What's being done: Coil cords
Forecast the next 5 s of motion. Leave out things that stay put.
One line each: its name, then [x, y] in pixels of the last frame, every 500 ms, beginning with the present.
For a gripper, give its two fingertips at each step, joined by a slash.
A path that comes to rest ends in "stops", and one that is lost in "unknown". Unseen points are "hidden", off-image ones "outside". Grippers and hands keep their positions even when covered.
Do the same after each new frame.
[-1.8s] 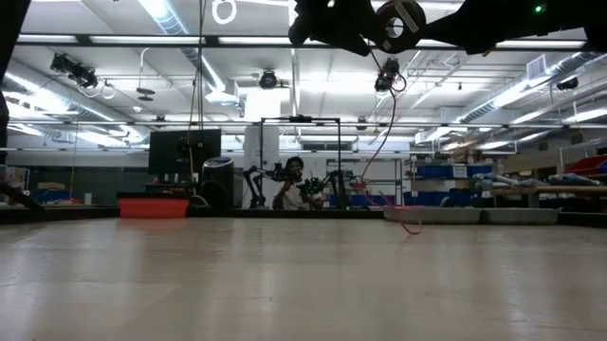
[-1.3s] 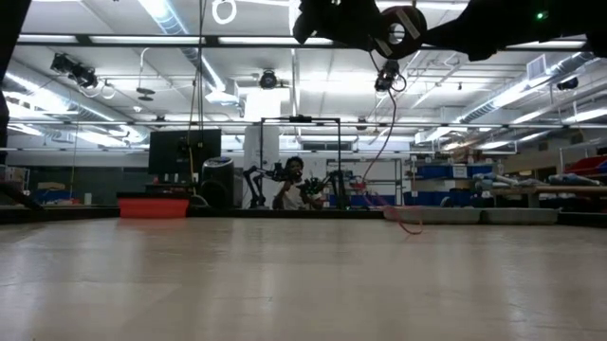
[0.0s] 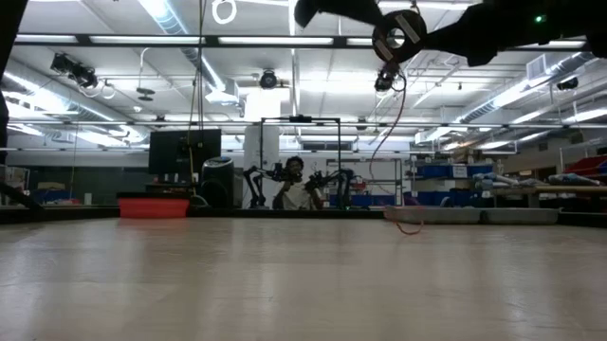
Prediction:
black spool: [399, 36] [393, 48] [391, 53] [392, 64] [393, 75] [395, 84] [395, 85] [395, 82] [395, 70] [395, 59] [395, 40]
red cord: [388, 148] [408, 152] [400, 170] [380, 152] [360, 133] [344, 119] [350, 120] [351, 130] [347, 151] [343, 172] [341, 170]
robot's left gripper: [380, 18]/[380, 18] [401, 25]/[401, 25] [416, 77]/[416, 77] [334, 126]/[334, 126] [299, 64]/[299, 64] outside outside outside [328, 70]/[328, 70] [291, 108]/[291, 108] [286, 121]/[286, 121]
robot's right gripper: [418, 41]/[418, 41] [410, 52]/[410, 52] [408, 54]/[408, 54] [413, 54]/[413, 54] [412, 67]/[412, 67] [414, 85]/[414, 85] [414, 89]/[414, 89] [413, 86]/[413, 86] [413, 83]/[413, 83] [414, 59]/[414, 59] [414, 31]/[414, 31]

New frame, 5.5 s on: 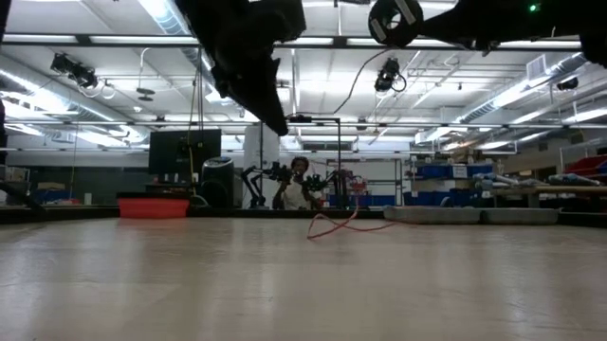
black spool: [396, 21] [397, 19] [396, 39] [393, 44] [390, 48] [393, 44] [396, 52] [402, 53] [408, 48] [408, 45] [404, 34]
red cord: [340, 169] [302, 159] [283, 161] [360, 182] [438, 204] stops
robot's left gripper: [284, 133]/[284, 133] [224, 150]/[224, 150] [212, 98]/[212, 98] [228, 81]/[229, 82] [325, 35]/[334, 27] [381, 72]/[392, 66] [416, 54]/[428, 43] [544, 10]/outside [526, 37]/[548, 6] [403, 114]/[416, 105] [389, 120]/[403, 114]
robot's right gripper: [414, 26]/[414, 26] [418, 26]/[418, 26] [417, 43]/[417, 43] [416, 45]/[416, 45] [410, 52]/[410, 52] [413, 48]/[413, 48] [417, 54]/[417, 54] [422, 56]/[422, 56] [427, 48]/[427, 48] [426, 49]/[426, 49] [424, 38]/[424, 38]

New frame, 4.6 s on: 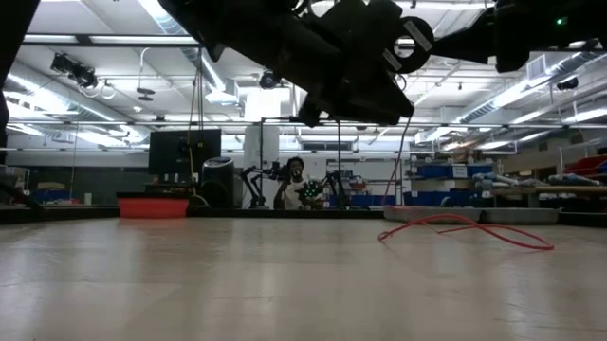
black spool: [407, 45] [404, 31] [393, 27] [389, 27] [388, 27] [388, 27] [388, 28] [388, 31] [388, 38] [387, 52] [388, 74]
red cord: [442, 203] [440, 201] [437, 199] [433, 199] [432, 199] [432, 199] [432, 199] [417, 195] [395, 185] [378, 156] [384, 136]
robot's left gripper: [398, 117]/[412, 110] [390, 119]/[404, 113] [396, 109]/[410, 103] [396, 110]/[410, 104] [396, 110]/[406, 106] [395, 120]/[395, 120] [399, 115]/[399, 115] [379, 111]/[379, 111] [355, 76]/[355, 76] [351, 8]/[351, 8] outside
robot's right gripper: [425, 47]/[425, 47] [424, 37]/[424, 37] [411, 38]/[411, 38] [407, 37]/[407, 37] [407, 36]/[407, 36] [407, 37]/[407, 37] [406, 39]/[406, 39] [407, 41]/[407, 41] [407, 45]/[407, 45] [407, 59]/[407, 59] [408, 81]/[408, 81]

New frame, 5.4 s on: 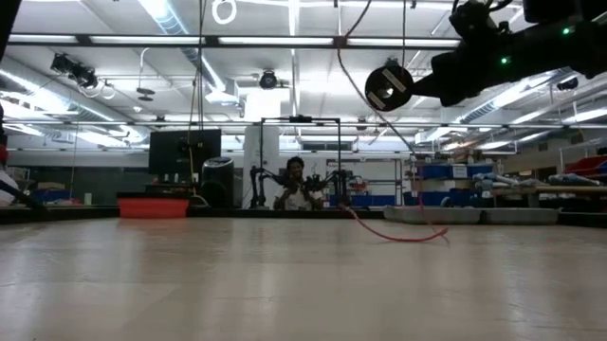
black spool: [390, 88] [390, 85] [391, 69] [395, 58] [399, 62] [399, 85] [396, 92] [396, 88] [398, 67] [406, 48] [420, 27]
red cord: [393, 134] [374, 170] [353, 193] [341, 187] [327, 174] [324, 165] [349, 187] [358, 195] [357, 192] [355, 188] [368, 182]
robot's left gripper: outside [400, 57]/[400, 57] [367, 133]/[367, 133] [334, 145]/[334, 145] [287, 103]/[287, 103] [272, 56]/[272, 56] [290, 42]/[294, 37] [336, 77]/[345, 73] [359, 88]/[371, 85] [371, 81]/[383, 79] [387, 71]/[398, 68]
robot's right gripper: [407, 90]/[407, 90] [408, 85]/[408, 85] [410, 70]/[410, 70] [416, 53]/[416, 53] [420, 74]/[420, 74] [420, 91]/[420, 91] [418, 92]/[418, 92] [417, 86]/[417, 86] [416, 69]/[416, 69] [427, 49]/[427, 49] [439, 28]/[439, 28]

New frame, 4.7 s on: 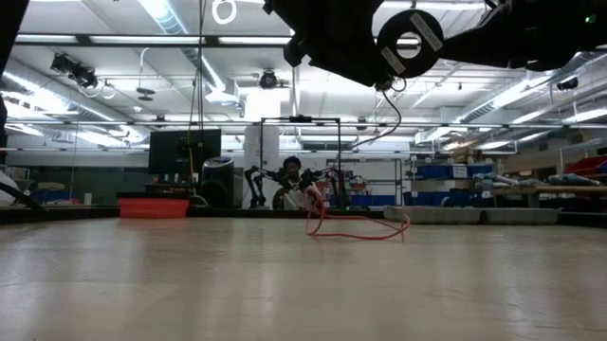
black spool: [410, 44] [428, 16] [437, 0] [435, 0] [431, 5] [420, 25] [408, 32] [410, 37] [419, 30] [427, 23] [433, 16]
red cord: [355, 188] [376, 178] [407, 176] [423, 178] [417, 172] [413, 159] [423, 174] [417, 182] [413, 184] [409, 185] [406, 186]
robot's left gripper: [374, 81]/[385, 79] [400, 57]/[410, 54] [406, 38]/[419, 33] [414, 29]/[419, 27] [388, 13]/[389, 13] outside [428, 28]/[428, 28] [343, 109]/[348, 108] [361, 57]/[373, 52] [384, 54]/[394, 50] [426, 79]/[441, 73]
robot's right gripper: [429, 48]/[429, 48] [450, 6]/[450, 6] outside outside [454, 0]/[454, 0] [439, 35]/[439, 35] [426, 41]/[426, 41] [429, 47]/[429, 47] [429, 42]/[429, 42] [446, 19]/[446, 19] [454, 19]/[454, 19]

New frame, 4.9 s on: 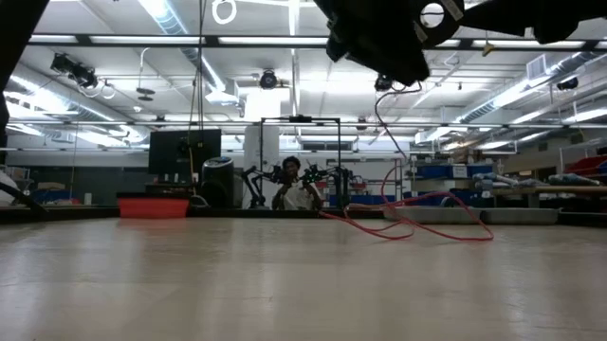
red cord: [406, 187] [406, 186] [401, 177] [396, 175] [393, 174] [385, 170] [382, 168] stops
robot's left gripper: [413, 81]/[426, 76] [403, 62]/[418, 51] outside outside outside outside outside outside outside outside outside
robot's right gripper: [454, 18]/[454, 18] [454, 23]/[454, 23] outside outside outside outside stops

